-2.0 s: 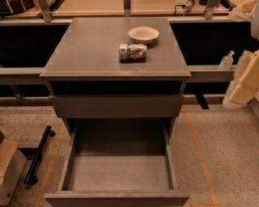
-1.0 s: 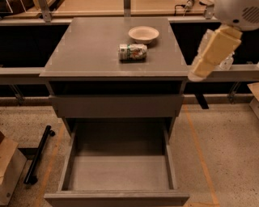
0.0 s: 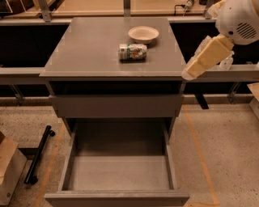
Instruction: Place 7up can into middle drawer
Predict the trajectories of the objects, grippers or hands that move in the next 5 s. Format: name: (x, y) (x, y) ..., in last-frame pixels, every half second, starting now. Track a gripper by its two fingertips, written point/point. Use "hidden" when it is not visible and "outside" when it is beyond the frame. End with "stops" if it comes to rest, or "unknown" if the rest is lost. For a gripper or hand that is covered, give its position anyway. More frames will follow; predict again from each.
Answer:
7up can: (133, 52) (133, 52) (133, 52) (133, 52) (133, 52) (133, 52) (133, 52) (131, 52) (125, 52) (122, 51) (122, 52)
robot gripper with tan fingers: (187, 77)/(186, 71) (168, 65)/(169, 60) (156, 60)/(157, 55) (148, 60)/(149, 54) (143, 64)/(144, 57) (134, 68)/(135, 59) (125, 67)/(126, 57) (121, 64)/(122, 53) (118, 62)/(120, 50) (122, 60)/(124, 48) (124, 60)/(127, 48)

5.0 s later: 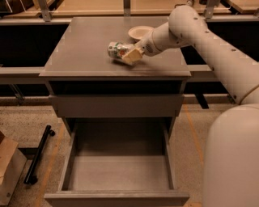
7up can: (122, 52) (125, 55) (130, 64) (127, 65) (125, 75) (127, 100) (128, 125) (126, 126) (124, 135) (123, 152) (124, 165)
robot gripper with tan fingers: (124, 60)/(127, 48) (129, 64)/(130, 52) (134, 75)/(135, 61) (130, 75)/(132, 62) (129, 84)/(130, 72) (131, 110)/(132, 97) (133, 135)/(134, 121) (132, 136)/(132, 122) (129, 144)/(130, 131) (128, 161)/(129, 148) (129, 174)/(129, 162)

